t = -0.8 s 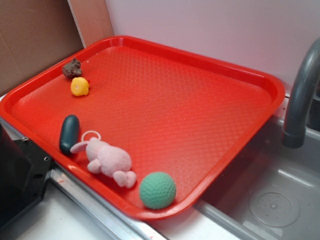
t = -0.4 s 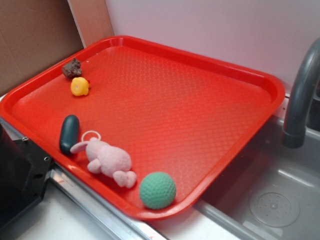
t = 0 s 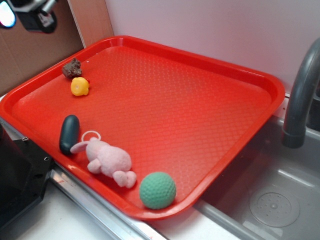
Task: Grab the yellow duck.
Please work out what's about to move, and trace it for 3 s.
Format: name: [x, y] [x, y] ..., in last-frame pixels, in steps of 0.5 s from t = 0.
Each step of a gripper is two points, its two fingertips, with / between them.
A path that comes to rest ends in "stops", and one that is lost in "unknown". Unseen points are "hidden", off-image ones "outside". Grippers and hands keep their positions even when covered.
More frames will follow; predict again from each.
yellow rubber duck: [80, 86] [80, 86] [84, 86] [89, 83] hidden hidden hidden
robot's right gripper: [16, 25]/[47, 26] [41, 52]/[78, 48] [65, 87]/[99, 85] [74, 90]/[106, 91] [74, 88]/[98, 89] [63, 54]/[83, 57] outside

